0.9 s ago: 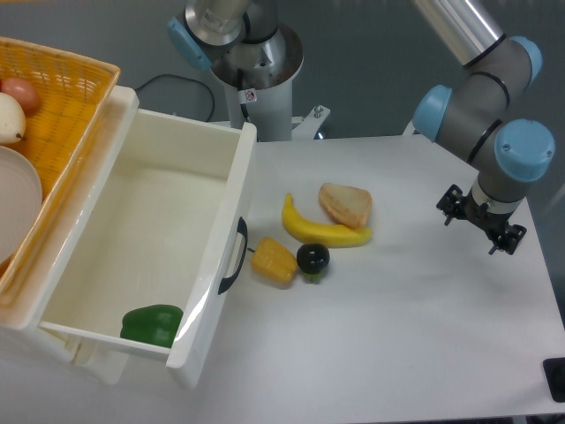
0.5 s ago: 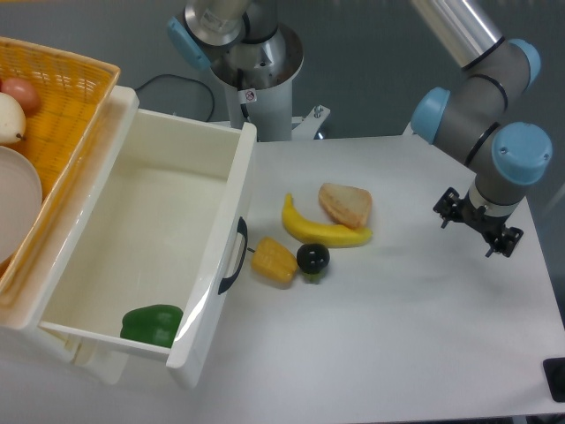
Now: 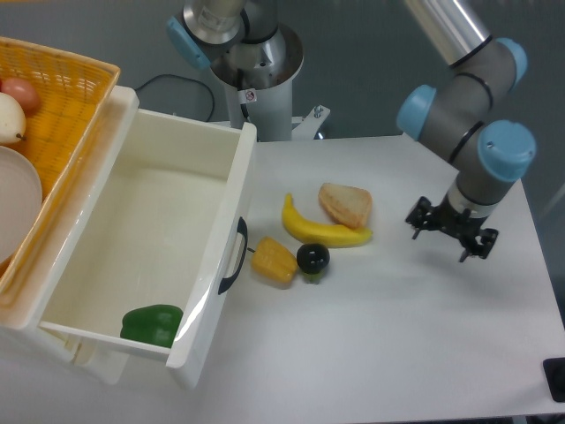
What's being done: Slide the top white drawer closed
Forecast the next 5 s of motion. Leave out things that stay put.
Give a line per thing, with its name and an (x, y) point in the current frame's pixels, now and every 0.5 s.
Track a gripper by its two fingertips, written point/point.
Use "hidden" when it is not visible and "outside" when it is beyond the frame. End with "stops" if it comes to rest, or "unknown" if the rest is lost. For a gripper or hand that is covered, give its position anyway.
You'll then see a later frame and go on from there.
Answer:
white drawer with black handle: (154, 242) (154, 242) (154, 242) (154, 242) (154, 242) (154, 242) (154, 242) (154, 242) (149, 239) (142, 237) (135, 235)
green bell pepper: (152, 326) (152, 326) (152, 326) (152, 326) (152, 326) (152, 326) (152, 326) (152, 326) (150, 323) (143, 320) (134, 318)
gripper: (464, 253)/(421, 234) (407, 275)/(363, 260) (365, 284)/(343, 277) (332, 284)/(319, 280) (303, 284)/(292, 279) (290, 273)/(284, 270) (272, 262)/(266, 259) (260, 259)/(254, 256) (249, 253)/(243, 250) (243, 251)/(237, 248) (235, 249)/(229, 246)

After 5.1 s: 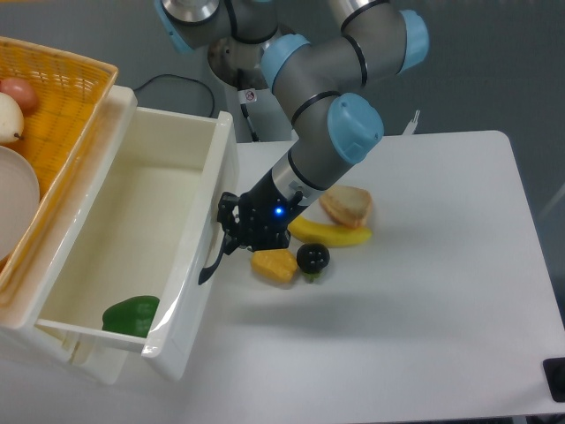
white drawer with black handle: (133, 235) (123, 234) (111, 232) (98, 230) (85, 228) (73, 226) (62, 223) (56, 221) stops
green bell pepper: (132, 317) (121, 316) (107, 314) (92, 311) (77, 308) (63, 305) (54, 302) hidden hidden hidden hidden
gripper: (234, 249)/(228, 245) (226, 248)/(220, 244) (212, 247)/(206, 243) (198, 246)/(192, 242) (179, 242)/(173, 238) (170, 239)/(164, 235) (159, 237)/(153, 233) (147, 234)/(141, 230) (158, 242)/(150, 236) (262, 254)/(245, 247) (416, 255)/(380, 243)

